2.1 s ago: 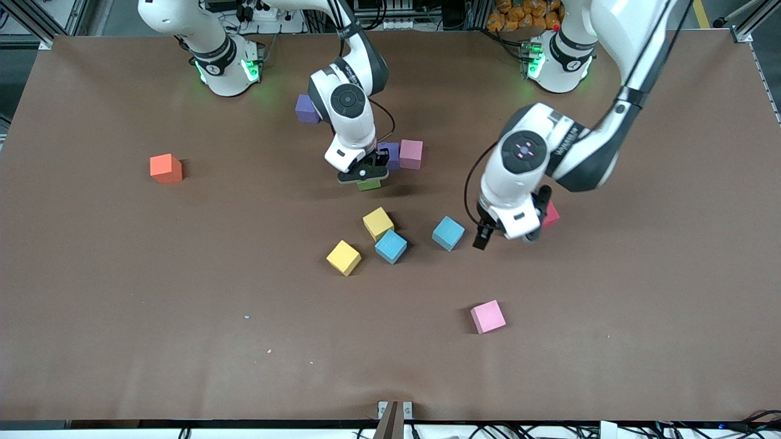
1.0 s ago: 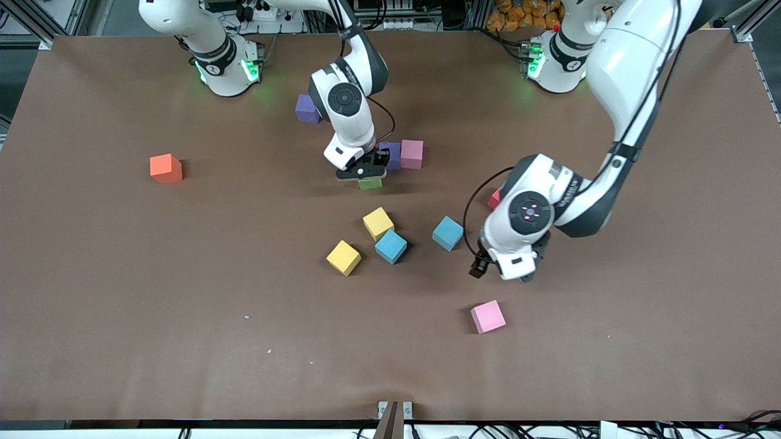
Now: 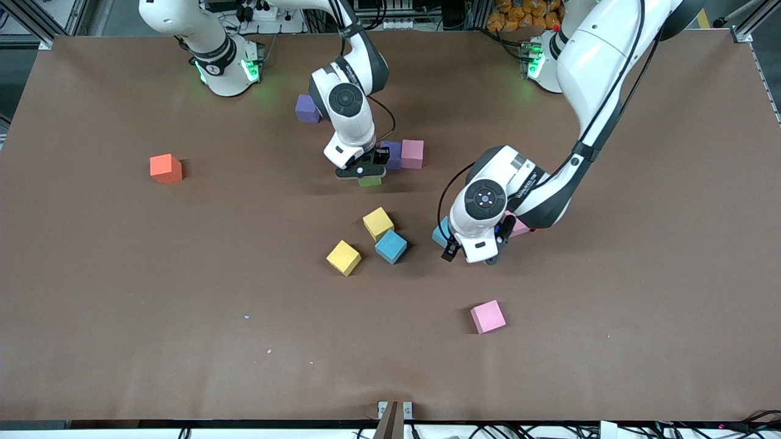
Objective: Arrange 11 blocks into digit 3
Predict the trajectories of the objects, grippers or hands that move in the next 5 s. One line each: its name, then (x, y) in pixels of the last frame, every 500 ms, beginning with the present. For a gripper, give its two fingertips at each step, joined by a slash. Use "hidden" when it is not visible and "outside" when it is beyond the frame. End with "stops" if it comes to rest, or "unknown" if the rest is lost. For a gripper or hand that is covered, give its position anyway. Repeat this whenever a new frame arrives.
robot's left gripper: (449, 251)/(463, 222) (452, 258)/(466, 228) (481, 269)/(494, 236) (512, 267)/(528, 232) (517, 259)/(536, 225) (528, 261)/(549, 229) (555, 262)/(581, 232) (595, 261)/(621, 229) (607, 263)/(633, 230) (616, 258)/(642, 225) (624, 255)/(651, 222)
robot's right gripper: (359, 168)/(375, 167) (349, 165)/(379, 165) (347, 161)/(378, 161) (347, 164)/(378, 165) (347, 165)/(379, 172) (325, 190)/(358, 196) (312, 216)/(342, 228) (317, 223)/(344, 238) (344, 218)/(373, 226) (347, 221)/(380, 227) (356, 227)/(391, 218)

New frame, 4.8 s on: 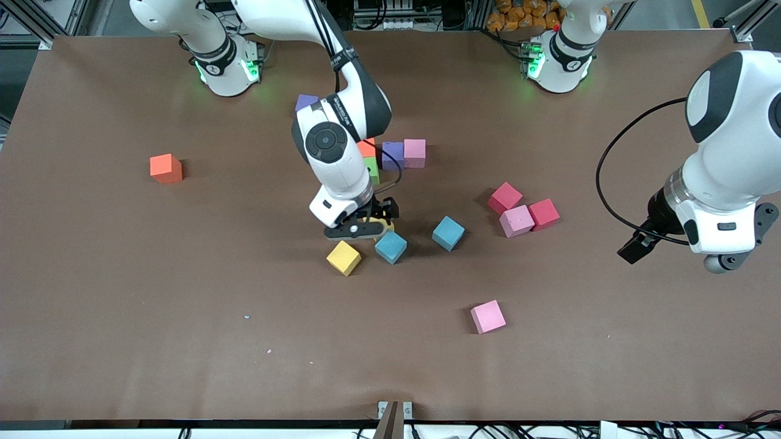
robot's left gripper: (624, 255)/(651, 222) (622, 253)/(649, 220) (622, 249)/(653, 219) (623, 244)/(661, 221) (631, 244)/(672, 223) (631, 244)/(672, 223) stops
robot's right gripper: (353, 226)/(388, 222) (359, 229)/(393, 217) (365, 233)/(393, 212) (371, 235)/(396, 211) (362, 243)/(384, 219) (369, 237)/(390, 214) (366, 238)/(388, 216) (370, 235)/(383, 221) (370, 232)/(384, 221) (367, 222)/(383, 215) (364, 221)/(380, 214)

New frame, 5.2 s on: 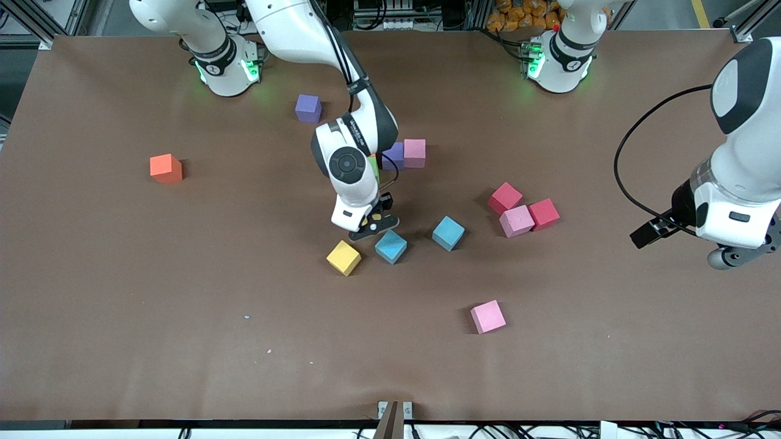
yellow block: (373, 220) (372, 218) (367, 214) (364, 209) (362, 204) (359, 201) (362, 198) stops
robot's right gripper: (361, 221)/(378, 214) (360, 220)/(377, 213) (356, 211)/(374, 207) (357, 205)/(374, 203) (357, 204)/(375, 202) (354, 201)/(371, 200) stops

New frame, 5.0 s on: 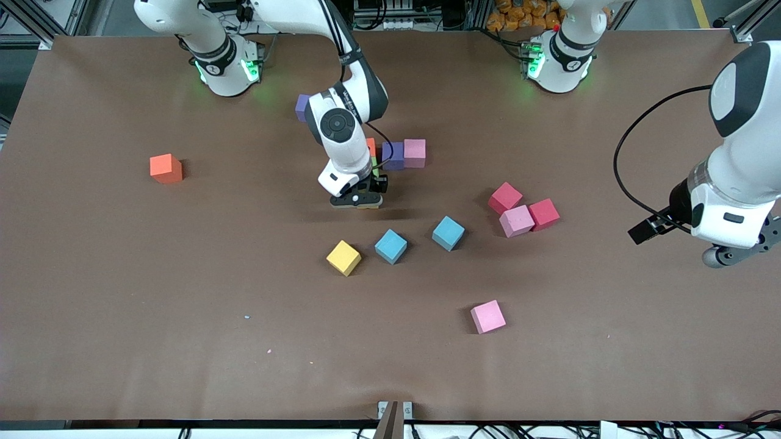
robot's left gripper: (637, 239)/(677, 218) (636, 239)/(677, 218) (636, 240)/(677, 218) (636, 240)/(677, 218) (624, 243)/(664, 224) (607, 259)/(645, 241) (591, 278)/(625, 257) (588, 291)/(618, 268) (574, 296)/(601, 272) stops
robot's right gripper: (358, 197)/(375, 196) (358, 197)/(374, 196) (358, 196)/(375, 195) (351, 195)/(382, 193) (353, 196)/(384, 194) (347, 203)/(380, 199) (322, 237)/(357, 225) (330, 265)/(359, 249) (339, 269)/(366, 250) (333, 278)/(357, 256) (335, 278)/(359, 254)

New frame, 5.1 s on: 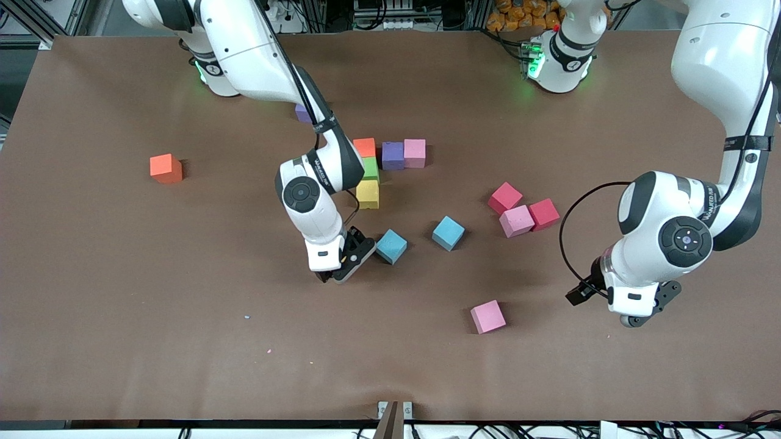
yellow block: (344, 257) (344, 257) (344, 257) (344, 255) (349, 245) (354, 235) (358, 226) (360, 222) stops
robot's left gripper: (574, 296)/(601, 273) (574, 296)/(601, 273) (563, 295)/(590, 271) (543, 287)/(564, 258) (521, 267)/(538, 238) (481, 251)/(494, 222) (466, 251)/(479, 222) (448, 244)/(462, 218) (444, 242)/(459, 215) (442, 242)/(455, 219) (445, 240)/(454, 224)
robot's right gripper: (334, 278)/(357, 254) (331, 279)/(351, 257) (338, 273)/(352, 259) (341, 263)/(359, 253) (343, 247)/(362, 242) (354, 232)/(373, 228) (352, 231)/(371, 227) (357, 225)/(375, 222) (358, 223)/(376, 220) (351, 228)/(370, 225) (352, 225)/(371, 224)

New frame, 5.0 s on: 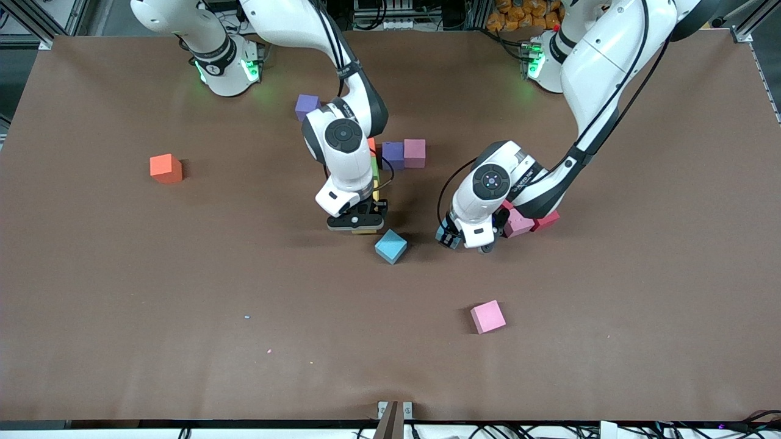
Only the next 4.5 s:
robot's left gripper: (445, 240)/(454, 224) (449, 243)/(455, 227) (455, 240)/(459, 222) (459, 237)/(462, 219) (462, 237)/(466, 218) (459, 237)/(463, 219) (459, 237)/(462, 218) (455, 233)/(458, 215) (451, 229)/(453, 211) (449, 226)/(451, 207)
robot's right gripper: (352, 225)/(371, 225) (352, 225)/(371, 225) (352, 227)/(371, 227) (360, 222)/(379, 222) (362, 223)/(380, 222) (360, 224)/(379, 223) (361, 224)/(379, 222) (360, 223)/(378, 221) (361, 222)/(379, 220) (355, 220)/(386, 215)

